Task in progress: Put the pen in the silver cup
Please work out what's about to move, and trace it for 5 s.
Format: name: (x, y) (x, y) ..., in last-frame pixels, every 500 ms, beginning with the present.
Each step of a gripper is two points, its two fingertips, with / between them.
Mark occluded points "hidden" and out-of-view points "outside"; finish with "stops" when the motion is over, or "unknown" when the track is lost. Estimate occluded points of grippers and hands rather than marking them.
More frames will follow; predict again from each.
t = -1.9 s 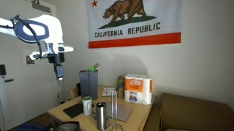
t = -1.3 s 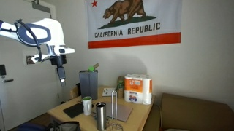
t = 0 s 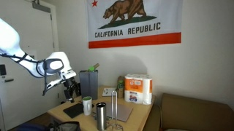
gripper: (74, 102)/(78, 96) (78, 107)/(84, 99) (79, 109)/(85, 101) (81, 115)/(87, 107) (92, 118)/(97, 110) (99, 116)/(103, 109) (99, 116)/(103, 109) (93, 119)/(98, 112) (92, 120)/(97, 114) (94, 119)/(96, 116) (95, 118)/(95, 117)

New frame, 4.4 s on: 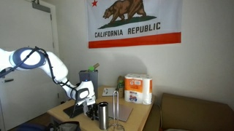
blue and white pen: (101, 117) (102, 117) (103, 114) (103, 101) (101, 89) (95, 87) (85, 95) (88, 93) (93, 88) (97, 90) (98, 91)
gripper: (93, 120)/(96, 116) (95, 118)/(95, 117) (95, 114)/(96, 114) (98, 101)/(99, 100) (98, 88)/(98, 87) (91, 85)/(91, 84) (79, 95)/(80, 94) (81, 91)/(82, 90) (89, 83)/(90, 82) (94, 84)/(95, 83) (96, 83)/(97, 83)

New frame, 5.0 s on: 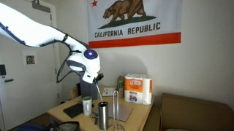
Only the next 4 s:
blue and white pen: (98, 91) (101, 94) (101, 98) (102, 106) (103, 114) stops
gripper: (96, 83)/(97, 83) (98, 86)/(99, 86) (98, 89)/(99, 88) (97, 90)/(100, 89) (93, 91)/(102, 88) (86, 94)/(97, 90) (79, 100)/(88, 95) (81, 102)/(88, 97) (84, 101)/(90, 95)

